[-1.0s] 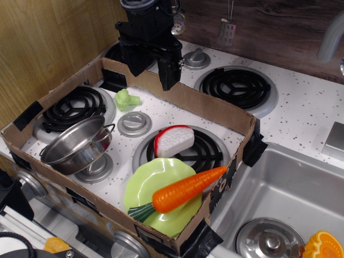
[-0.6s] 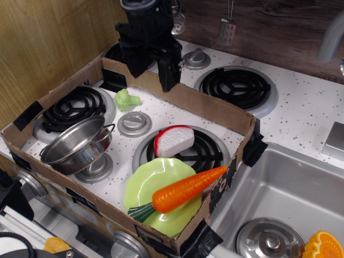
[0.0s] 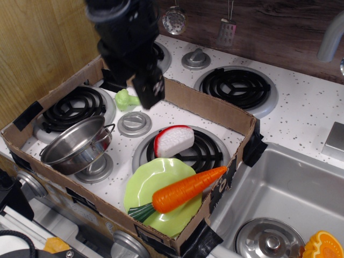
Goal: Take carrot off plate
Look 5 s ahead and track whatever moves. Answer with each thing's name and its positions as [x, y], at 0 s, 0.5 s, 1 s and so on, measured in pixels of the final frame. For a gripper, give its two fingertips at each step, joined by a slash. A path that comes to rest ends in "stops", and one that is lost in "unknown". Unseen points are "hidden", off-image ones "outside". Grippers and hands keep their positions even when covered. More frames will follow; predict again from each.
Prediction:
orange toy carrot: [180, 192] [180, 192] [180, 192] [180, 192] [180, 192] [178, 171] [148, 109] [116, 90] [84, 71] [84, 83] [81, 91]
black gripper: [121, 86]/[148, 109] [146, 145]/[164, 171] [162, 186]/[177, 216] [164, 194]/[181, 225] [166, 198]/[183, 229] [167, 179]/[179, 202] [134, 117]/[141, 135] [104, 97]/[110, 113] [74, 76]/[78, 91] [70, 84]/[75, 99] [64, 84]/[70, 101]

